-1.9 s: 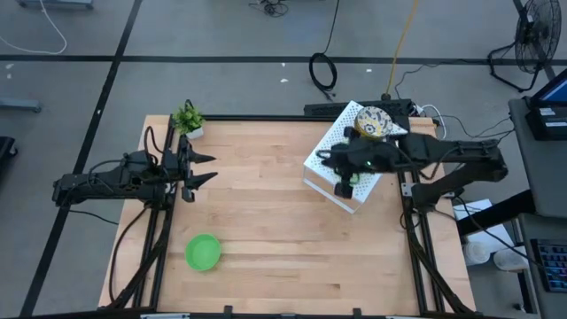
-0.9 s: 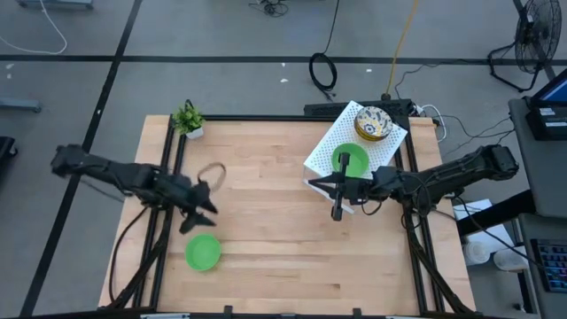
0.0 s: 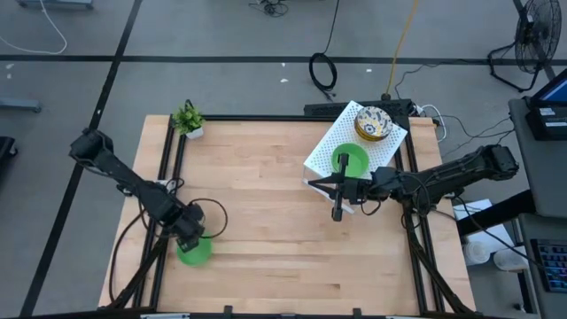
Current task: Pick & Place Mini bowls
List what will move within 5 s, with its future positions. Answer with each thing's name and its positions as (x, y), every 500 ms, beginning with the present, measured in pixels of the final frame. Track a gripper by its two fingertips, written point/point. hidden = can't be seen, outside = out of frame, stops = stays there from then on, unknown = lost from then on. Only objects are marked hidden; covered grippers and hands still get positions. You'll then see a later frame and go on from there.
green mini bowl: (194, 247) (192, 246) (219, 239) (257, 206) (267, 152) (275, 140) (275, 140) (273, 141) (277, 146) (278, 156) (279, 156)
robot's left gripper: (180, 227)/(185, 238) (182, 228)/(187, 235) (212, 228)/(212, 229) (259, 191)/(259, 192) (253, 133)/(254, 134) (268, 131)/(268, 131) (259, 126)/(259, 126) (263, 136)/(264, 137) (268, 150)/(270, 152) (270, 159)/(276, 168) (255, 160)/(266, 176)
robot's right gripper: (308, 183)/(308, 183) (308, 183)/(308, 183) (308, 183)/(308, 183) (308, 183)/(308, 183) (305, 168)/(305, 168) (282, 167)/(290, 152) (286, 158)/(299, 143) (287, 147)/(300, 134) (290, 142)/(292, 140) (289, 143)/(289, 143) (289, 144)/(289, 144)

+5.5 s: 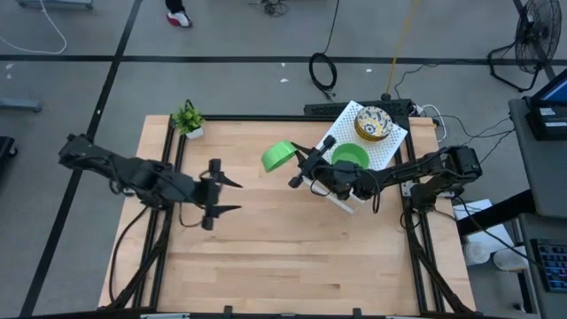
green mini bowl: (279, 156) (282, 150) (302, 137) (336, 140) (351, 154) (351, 158) stops
robot's left gripper: (246, 186)/(244, 204) (225, 179)/(224, 196) stops
robot's right gripper: (291, 143)/(291, 143) (292, 140)/(292, 140) (308, 115)/(308, 115) (350, 132)/(350, 132) (359, 141)/(359, 141) (362, 150)/(362, 150) (358, 150)/(360, 148) (358, 151)/(362, 146) (351, 148)/(353, 144) (344, 153)/(344, 152) (348, 163)/(348, 163)

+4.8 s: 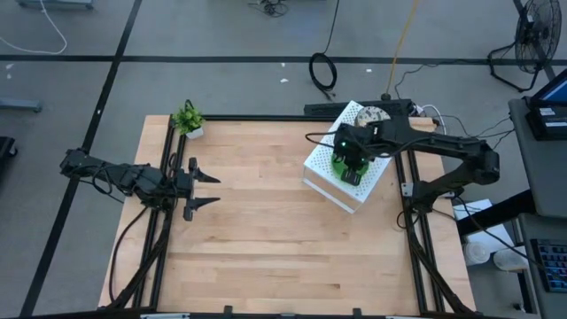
green mini bowl: (350, 160) (351, 161) (353, 162) (358, 163) (364, 161) (371, 156) (366, 155) (356, 153) stops
green mini bowl: (350, 162) (351, 163) (353, 164) (360, 164) (366, 162) (372, 158) (367, 158) (358, 155) stops
robot's left gripper: (222, 182)/(221, 198) (222, 182)/(221, 198) (218, 165)/(221, 180) (222, 180)/(222, 196) (220, 183)/(220, 198) stops
robot's right gripper: (347, 161)/(347, 161) (347, 158)/(347, 158) (334, 155)/(334, 155) (330, 189)/(330, 189) (343, 188)/(343, 188) (344, 188)/(344, 188) (332, 197)/(332, 197) (337, 156)/(340, 150) (343, 129)/(359, 118) (304, 195)/(304, 184) (347, 159)/(352, 148)

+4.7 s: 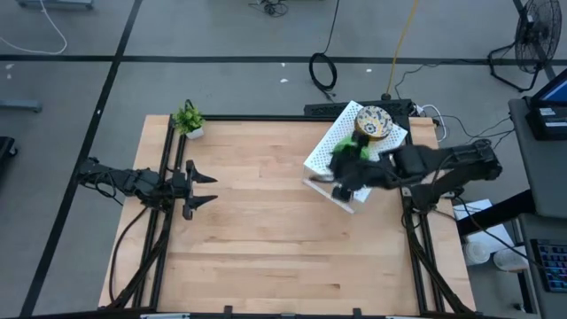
green mini bowl: (352, 153) (355, 153) (355, 154) (356, 153) (357, 153) (359, 153) (360, 155) (356, 166) (352, 171) (350, 169) (349, 166)
green mini bowl: (354, 154) (357, 154) (356, 155) (357, 154) (358, 154) (359, 155) (360, 156) (356, 167) (352, 172) (350, 170) (349, 167)
robot's right gripper: (325, 166)/(329, 156) (350, 158)/(355, 147) (352, 157)/(356, 146) (354, 160)/(357, 149) (359, 141)/(364, 131) (363, 140)/(368, 129) (368, 138)/(368, 137) (362, 149)/(362, 148) (356, 156)/(356, 155) (354, 157)/(355, 155) (355, 155)/(357, 149)

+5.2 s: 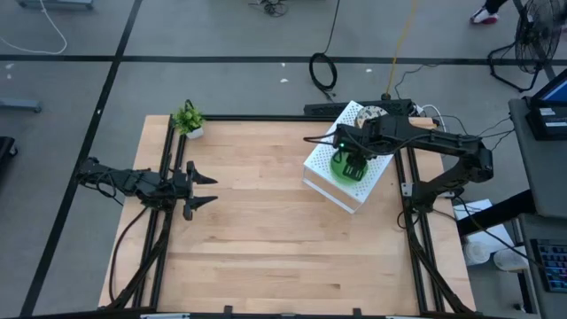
green mini bowl: (349, 165) (350, 163) (351, 162) (357, 161) (371, 161) (379, 165) (379, 165) (379, 159) stops
green mini bowl: (349, 167) (350, 165) (351, 164) (358, 162) (374, 161) (384, 165) (384, 165) (384, 159) stops
robot's right gripper: (354, 157)/(359, 148) (350, 144)/(356, 135) (319, 165)/(323, 154) (332, 185)/(333, 174) (339, 193)/(339, 183) (346, 207)/(342, 197) (347, 211)/(343, 200) (327, 201)/(325, 188) (352, 155)/(359, 146) (345, 161)/(350, 155) (347, 187)/(348, 184)

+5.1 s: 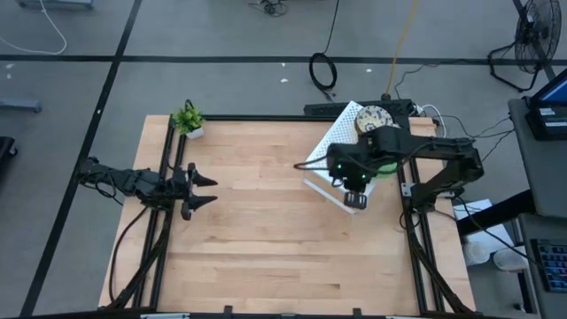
green mini bowl: (379, 159) (379, 159) (379, 159) (379, 159) (379, 159) (377, 160) (361, 159) (360, 156) stops
green mini bowl: (384, 159) (384, 159) (384, 159) (384, 159) (383, 160) (381, 161) (364, 159) (364, 157) stops
robot's right gripper: (346, 188)/(347, 186) (343, 220)/(341, 209) (338, 196)/(335, 185) (355, 178)/(360, 173) (387, 151)/(387, 151) (392, 158)/(392, 158) (377, 157)/(377, 157) (359, 147)/(359, 147) (328, 182)/(326, 172) (292, 198)/(294, 172) (343, 150)/(353, 139)

